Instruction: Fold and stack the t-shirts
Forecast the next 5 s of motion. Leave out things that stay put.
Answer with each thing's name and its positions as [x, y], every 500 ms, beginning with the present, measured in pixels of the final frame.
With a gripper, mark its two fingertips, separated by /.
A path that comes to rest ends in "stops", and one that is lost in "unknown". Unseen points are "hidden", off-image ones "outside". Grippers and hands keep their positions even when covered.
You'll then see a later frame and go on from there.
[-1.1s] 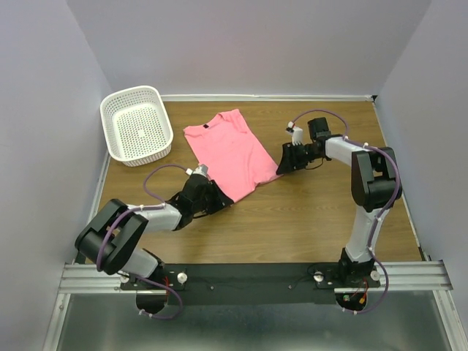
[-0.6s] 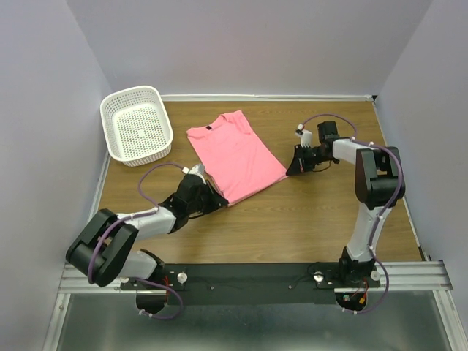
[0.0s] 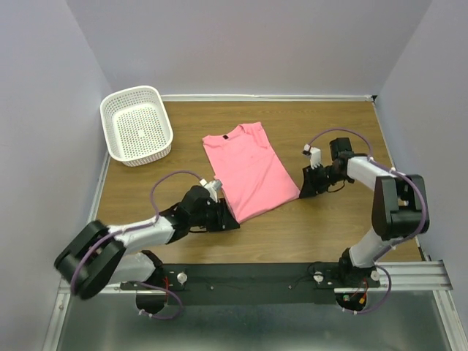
robot's left gripper: [233, 226]/[240, 225] [246, 194]/[259, 204] [236, 227]/[249, 238] [239, 219]/[252, 228] [242, 218]/[249, 223] [244, 216]/[251, 221] [246, 218]/[251, 221] [242, 216]/[251, 222] [249, 220]/[249, 220] [248, 227]/[248, 227] [238, 196]/[238, 196]
robot's right gripper: [300, 196]/[304, 194] [310, 211]/[305, 192] [305, 205]/[298, 188] [304, 209]/[297, 192] [303, 207]/[296, 192] [297, 200]/[292, 190] [293, 193]/[293, 193] [294, 193]/[294, 193] [297, 192]/[297, 192] [298, 194]/[298, 194] [283, 160]/[283, 160]

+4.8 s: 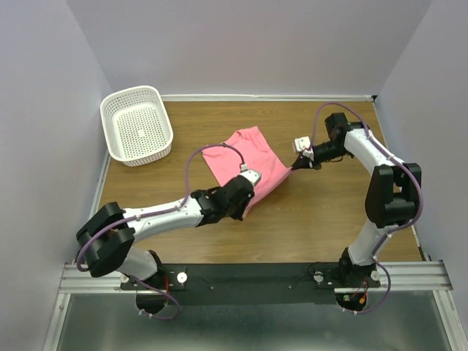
pink t-shirt: [246, 166] [246, 157] [238, 148] [236, 146] [235, 145] [234, 145] [241, 146] [259, 148] [353, 141] stops
robot's left gripper: [243, 210]/[243, 210] [220, 164]/[220, 164] [207, 140]/[207, 140] [204, 142]/[204, 142] [200, 137]/[204, 138] [173, 105]/[193, 105] [172, 153]/[191, 156] [174, 154]/[193, 158] [178, 155]/[196, 160] [176, 155]/[199, 161] [139, 151]/[161, 148]
robot's right gripper: [291, 168]/[291, 168] [266, 137]/[266, 137] [258, 118]/[258, 118] [253, 115]/[253, 115] [250, 115]/[252, 112] [258, 122]/[272, 116] [260, 141]/[267, 141] [289, 148]/[289, 148] [372, 155]/[387, 155] [366, 145]/[385, 140] [375, 142]/[402, 148]

